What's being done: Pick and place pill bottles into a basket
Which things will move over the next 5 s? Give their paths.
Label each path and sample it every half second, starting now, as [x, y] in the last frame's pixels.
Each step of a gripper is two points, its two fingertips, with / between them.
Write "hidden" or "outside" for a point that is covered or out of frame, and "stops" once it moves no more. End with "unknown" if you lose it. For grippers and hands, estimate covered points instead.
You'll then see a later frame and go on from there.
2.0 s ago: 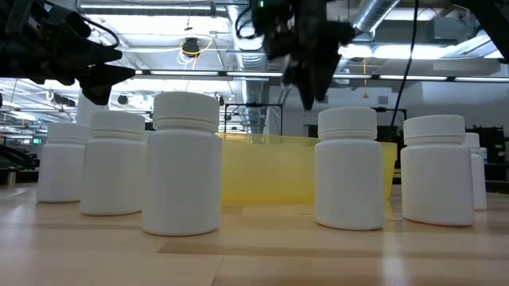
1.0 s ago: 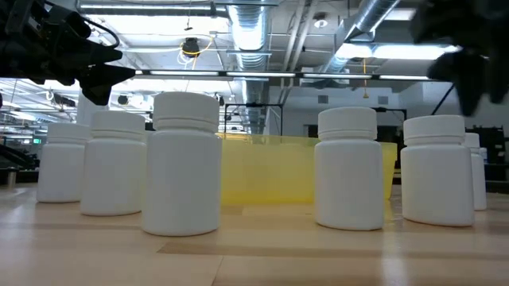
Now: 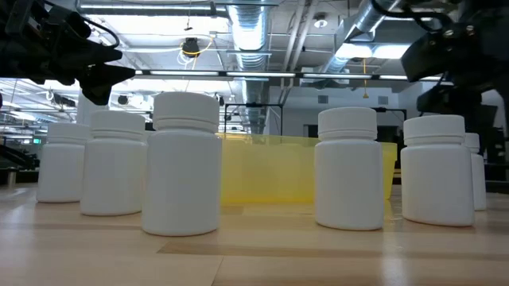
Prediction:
white pill bottle: [462, 172] [462, 172] [462, 172] [462, 172] [458, 162] [434, 114] [372, 72] [341, 98] hidden hidden hidden
robot's right gripper: outside/[479, 174] [504, 168]/[458, 172] [491, 162]/[444, 169] [486, 163]/[447, 168] [476, 162]/[446, 166] [450, 93]/[424, 104] [379, 61]/[366, 71] [347, 105]/[337, 111] [334, 155]/[322, 158] [332, 163]/[318, 165] [342, 162]/[321, 165]

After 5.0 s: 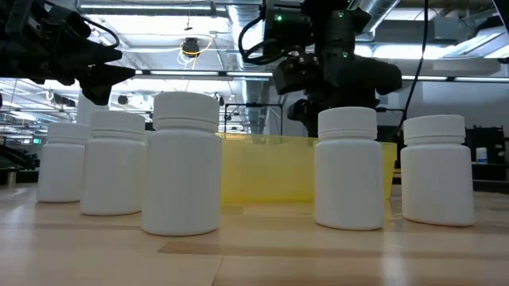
white pill bottle: [437, 171] [437, 171] [437, 171] [437, 171] [437, 171] [437, 171] [437, 171] [437, 171] [437, 171] [441, 171] [446, 128]
robot's right gripper: [342, 162]/[321, 165] [357, 98]/[336, 107] outside/[409, 27] outside/[458, 72] outside/[497, 160] outside/[478, 198] [507, 204]/[440, 195] [481, 196]/[419, 191] [472, 191]/[410, 189] [460, 191]/[418, 189] [467, 153]/[426, 157]

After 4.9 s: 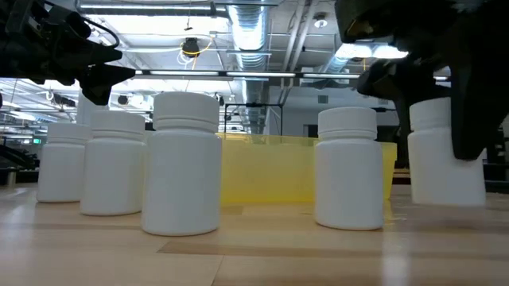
white pill bottle: [446, 153] [445, 31] [355, 7] [316, 40] [284, 72] [264, 102] [254, 123] hidden hidden hidden hidden
robot's right gripper: [467, 171]/[423, 172] [465, 33]/[420, 59] [358, 4]/[343, 23] [305, 57]/[300, 64] [283, 83]/[279, 89] [258, 112]/[253, 117] [251, 133]/[246, 137] [262, 155]/[257, 157] [261, 166]/[255, 168] stops

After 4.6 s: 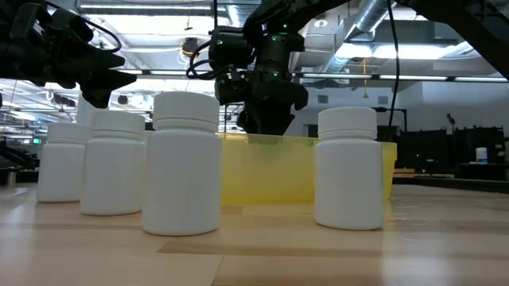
robot's right gripper: [261, 166]/[253, 168] [263, 166]/[254, 168] [261, 156]/[252, 159] [266, 106]/[256, 114] [287, 36]/[283, 49] outside outside [488, 36]/[473, 43] [413, 92]/[421, 106] [349, 96]/[377, 120] [342, 105]/[377, 118]

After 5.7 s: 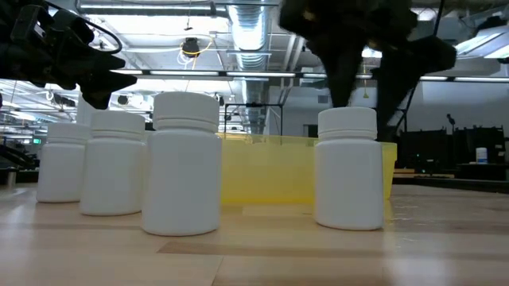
white pill bottle: hidden hidden hidden hidden hidden [379, 121] [352, 96] [340, 82] [361, 93] [369, 96] [366, 106]
robot's right gripper: [341, 125]/[380, 134] [345, 165]/[384, 168] [329, 169]/[368, 172] [326, 169]/[364, 171] [334, 169]/[359, 171] [358, 141]/[382, 144] [335, 63]/[354, 68] [330, 87]/[341, 88] [364, 84]/[367, 86] [370, 94]/[368, 98] [369, 106]/[361, 110]

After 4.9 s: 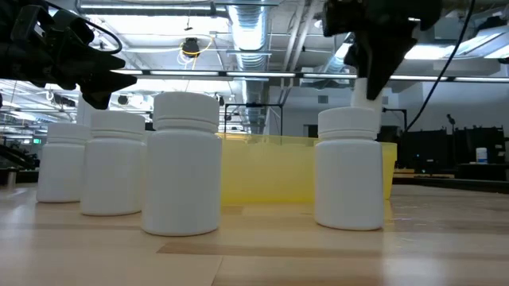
robot's right gripper: [369, 105]/[361, 109] [368, 104]/[358, 109] [359, 127]/[349, 130] [364, 156]/[351, 156] [361, 156]/[345, 156] [351, 147]/[335, 149] [325, 51]/[314, 65] outside outside outside/[409, 28] [474, 80]/[439, 104]

